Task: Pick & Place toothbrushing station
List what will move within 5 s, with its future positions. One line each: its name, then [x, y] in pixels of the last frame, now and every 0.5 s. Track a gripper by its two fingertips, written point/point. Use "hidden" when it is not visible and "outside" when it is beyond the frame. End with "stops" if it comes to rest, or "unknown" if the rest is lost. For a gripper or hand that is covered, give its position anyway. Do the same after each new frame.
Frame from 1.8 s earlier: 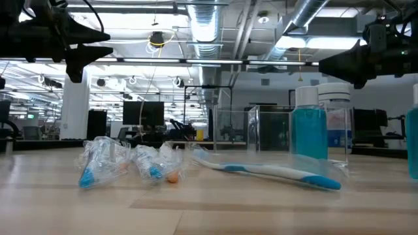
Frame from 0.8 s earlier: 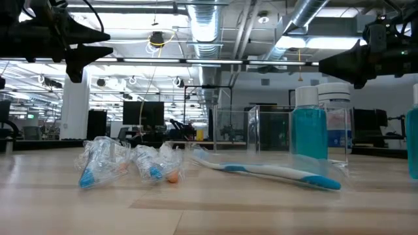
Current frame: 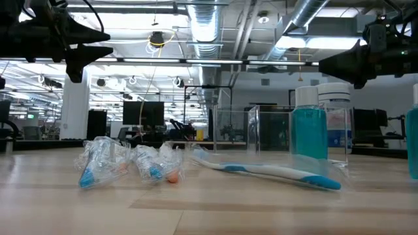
robot's left gripper: [113, 50]/[111, 39] [113, 50]/[111, 38] [114, 50]/[111, 38] [118, 56]/[116, 46] [110, 0]/outside outside [126, 14]/[124, 0] outside outside [206, 4]/outside [215, 24]/[214, 10]
robot's right gripper: [319, 65]/[319, 70] [318, 65]/[319, 70] [319, 65]/[319, 70] [319, 58]/[319, 63] [335, 11]/[332, 21] outside/[342, 6] outside/[349, 10] outside outside outside outside

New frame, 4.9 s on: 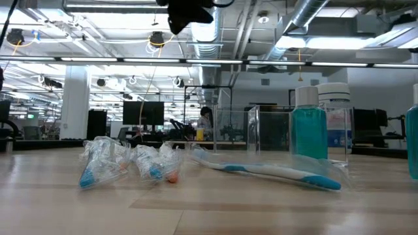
robot's left gripper: [213, 20]/[213, 7] [229, 14]/outside [258, 30]/[259, 13] [283, 46]/[288, 30] [294, 46]/[301, 27] [304, 82]/[314, 62] [305, 81]/[314, 61] [303, 83]/[312, 64] [305, 91]/[314, 73] [304, 104]/[313, 87] [305, 103]/[311, 93]

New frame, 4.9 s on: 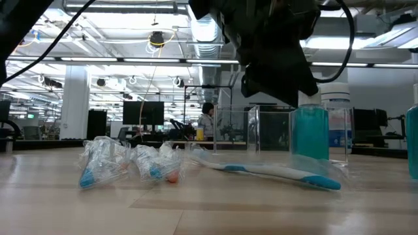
teal mouthwash bottle: [310, 129] [329, 144] [348, 159] [356, 164] stops
robot's left gripper: [304, 105]/[312, 92] [311, 98]/[314, 93] [328, 85]/[334, 75] [322, 16]/outside [270, 4]/outside [247, 21]/[249, 10] [243, 12]/outside [246, 0]/outside outside stops
robot's right gripper: outside outside outside outside outside outside outside outside [400, 35]/[399, 52] outside outside

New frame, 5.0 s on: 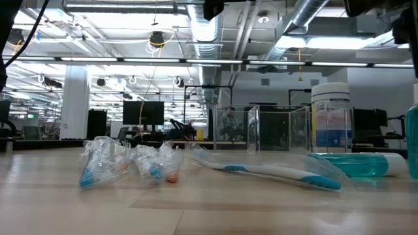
teal mouthwash bottle: [356, 164] [356, 164] [356, 164] [356, 164] [356, 164] [356, 164] [356, 164] [356, 164] [350, 164] [342, 164] [341, 164]
teal mouthwash bottle: [413, 135] [413, 135] [413, 135] [413, 135] [413, 135] [413, 135] [412, 135] [411, 135] [405, 120] [374, 72] [320, 39]
robot's left gripper: outside outside outside outside outside outside [245, 1]/outside [245, 1]/outside [245, 1]/outside [244, 4]/outside [223, 42]/[227, 33]
robot's right gripper: outside outside outside outside outside outside outside outside [407, 81]/[405, 88] [385, 37]/[385, 47] [326, 19]/[328, 26]

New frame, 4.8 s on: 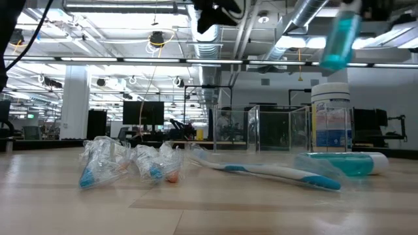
teal mouthwash bottle: [342, 36] [289, 43] [267, 68] [257, 70] [252, 83] [248, 96] [245, 108] [244, 117] [243, 125] [244, 130] [245, 131]
clear acrylic organizer: [280, 134] [280, 134] [280, 134] [280, 134] [272, 134] [265, 134] [258, 134] [253, 133] [248, 133] stops
robot's left gripper: [236, 26]/[239, 14] [203, 58]/[207, 52] [191, 83]/[195, 77] [192, 89]/[195, 83] [193, 88]/[196, 82] [194, 85]/[197, 78] [194, 84]/[197, 78] [194, 84]/[197, 77] [195, 83]/[198, 76] stops
robot's right gripper: [344, 8]/[345, 19] [291, 21]/[292, 27] [267, 45]/[269, 50] [259, 46]/[261, 51] [266, 59]/[268, 63] [252, 77]/[254, 81] [240, 80]/[242, 84] [242, 92]/[244, 95] [244, 102]/[246, 105] stops

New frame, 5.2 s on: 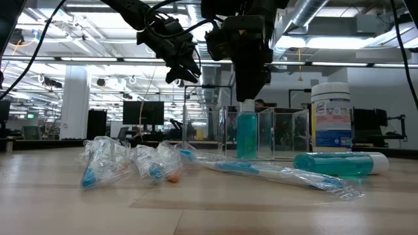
robot's left gripper: [198, 81]/[201, 75] [201, 79]/[204, 71] outside outside outside [302, 23]/outside [324, 77]/[352, 53] [314, 95]/[335, 80] [323, 125]/[347, 112] [320, 125]/[342, 114] [318, 127]/[341, 116]
robot's right gripper: [241, 101]/[245, 107] [231, 81]/[236, 88] outside/[247, 5] outside outside outside outside outside outside stops

